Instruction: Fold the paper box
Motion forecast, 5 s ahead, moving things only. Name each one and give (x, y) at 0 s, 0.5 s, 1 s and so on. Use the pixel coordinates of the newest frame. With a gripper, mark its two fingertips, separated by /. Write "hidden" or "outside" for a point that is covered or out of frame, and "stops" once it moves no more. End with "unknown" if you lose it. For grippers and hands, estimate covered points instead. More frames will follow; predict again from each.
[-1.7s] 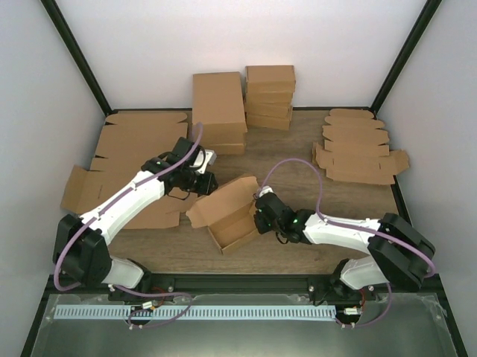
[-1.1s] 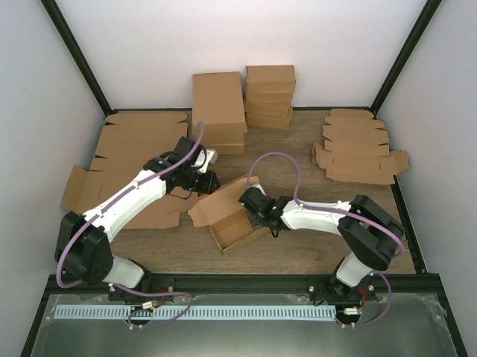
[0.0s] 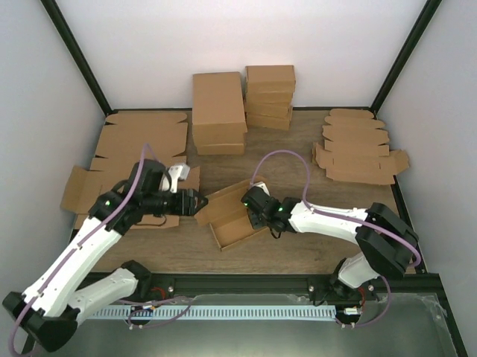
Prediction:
small brown cardboard box: (233, 213) (233, 213) (234, 208) (234, 203) (235, 202) (237, 200) (236, 197) (235, 191) (241, 191) stops
robot's left gripper: (194, 201)/(207, 201) (202, 229)/(215, 227) (205, 231)/(220, 229) (202, 229)/(221, 225) (207, 221)/(219, 219) (207, 219)/(215, 217) (211, 218)/(213, 218) (214, 211)/(216, 211) (207, 200)/(219, 199) (184, 186)/(207, 184) (197, 176)/(218, 176)
robot's right gripper: (252, 214)/(264, 209) (259, 216)/(269, 212) (264, 216)/(265, 215) (258, 213)/(267, 212) (257, 210)/(268, 209) (270, 199)/(281, 198) (271, 196)/(283, 195) (273, 195)/(284, 194) (271, 194)/(286, 192) (268, 187)/(292, 183) (268, 189)/(292, 186)

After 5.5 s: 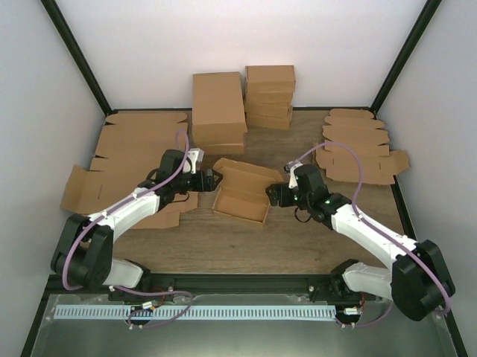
small brown cardboard box: (244, 190) (243, 191) (242, 192) (241, 192) (242, 193) (242, 194) (243, 196) (244, 198) stops
robot's left gripper: (204, 176)/(222, 176) (215, 176)/(224, 177) (198, 173)/(217, 173) (203, 168)/(223, 170) (209, 171)/(220, 172) (215, 181)/(226, 181) (216, 185)/(226, 185) (222, 190)/(227, 189) (218, 190)/(223, 190) stops
robot's right gripper: (267, 190)/(287, 187) (266, 188)/(277, 187) (267, 187)/(276, 186) (266, 184)/(275, 184) (266, 187)/(275, 186) (265, 189)/(274, 189) (267, 187)/(275, 188) (267, 190)/(273, 191) (272, 194)/(282, 196) (274, 195)/(285, 196) (276, 198)/(280, 198)

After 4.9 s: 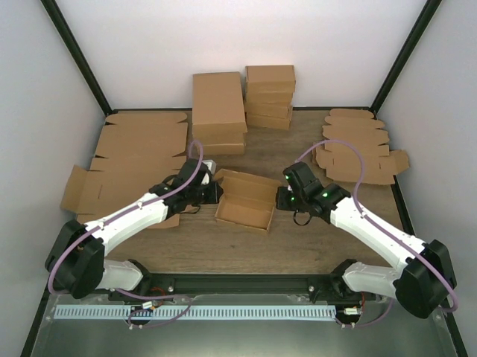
small brown cardboard box: (246, 200) (247, 201) (248, 202) (250, 202) (250, 203) (249, 204) (248, 205) (247, 204) (251, 208) stops
robot's left gripper: (220, 191)/(222, 191) (227, 196)/(229, 196) (226, 197)/(228, 197) (224, 200)/(227, 200) (206, 196)/(230, 198) (221, 173)/(242, 186) (235, 181)/(245, 191) (240, 186)/(242, 189) (240, 190)/(240, 190) stops
robot's right gripper: (277, 198)/(282, 199) (272, 197)/(276, 197) (273, 201)/(276, 201) (275, 202)/(276, 202) (276, 201)/(276, 201) (273, 200)/(273, 200) (271, 199)/(271, 199) (269, 199)/(270, 199) (267, 197)/(273, 196) (269, 194)/(284, 193) (271, 207)/(290, 206)

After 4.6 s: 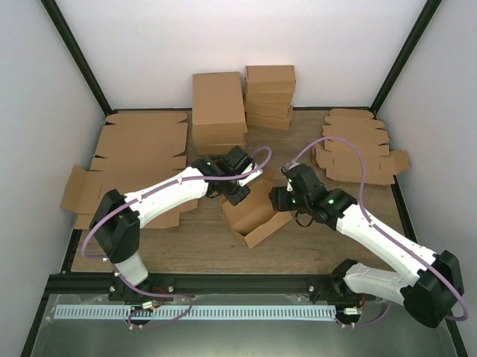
small brown cardboard box: (256, 211) (254, 210) (251, 208) (246, 205) (240, 201) (238, 199) (240, 205) (241, 213) (243, 221) stops
robot's left gripper: (240, 190)/(240, 190) (240, 190)/(240, 190) (240, 186)/(244, 190) (217, 157)/(244, 169) (193, 197)/(220, 200) (192, 213)/(212, 207) (202, 212)/(218, 205) (202, 216)/(218, 208) (202, 211)/(217, 209) (205, 214)/(217, 215) (211, 204)/(221, 206)
robot's right gripper: (269, 195)/(286, 193) (271, 210)/(291, 210) (263, 224)/(280, 226) (254, 230)/(274, 231) (256, 202)/(278, 199) (253, 182)/(276, 180) (263, 200)/(284, 199) (265, 230)/(284, 232) (263, 231)/(285, 233) (264, 216)/(282, 216) (269, 216)/(285, 216)

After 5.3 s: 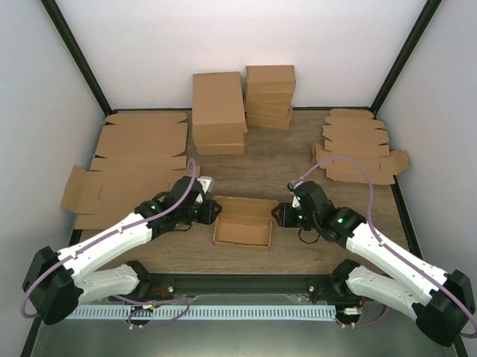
robot's left gripper: (214, 207)/(221, 209) (217, 212)/(222, 212) (219, 211)/(222, 210) (217, 215)/(223, 215) (199, 210)/(225, 211) (224, 187)/(241, 196) (242, 197)/(249, 205) (243, 207)/(243, 207) stops
robot's right gripper: (272, 212)/(281, 213) (272, 214)/(275, 214) (269, 212)/(270, 212) (270, 218)/(271, 218) (272, 216)/(273, 217) (270, 215)/(270, 215) (267, 213)/(268, 213) (265, 212)/(268, 211) (263, 208)/(272, 206) (267, 230)/(281, 229) (259, 247)/(275, 248)

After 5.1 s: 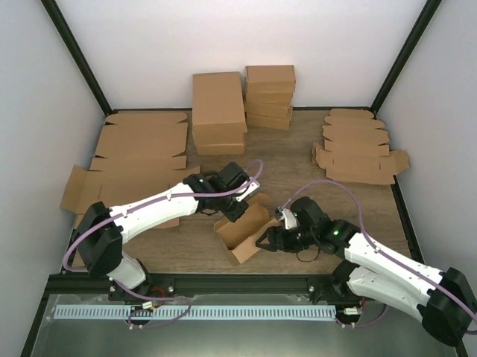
small brown cardboard box: (247, 228) (247, 226) (249, 225) (251, 224) (251, 224) (241, 223) (237, 222) stops
robot's left gripper: (242, 208)/(242, 208) (244, 208)/(244, 208) (246, 208)/(246, 208) (249, 210)/(249, 210) (249, 210)/(249, 210) (244, 209)/(244, 209) (242, 211)/(243, 212) (242, 213)/(243, 213) (242, 215)/(243, 215) stops
robot's right gripper: (256, 244)/(271, 246) (252, 239)/(266, 242) (251, 238)/(265, 240) (251, 234)/(266, 237) (252, 234)/(265, 238) (242, 230)/(256, 234) (241, 226)/(259, 228) (253, 221)/(271, 225) (274, 214)/(274, 214) (264, 200)/(264, 200) (261, 207)/(261, 207)

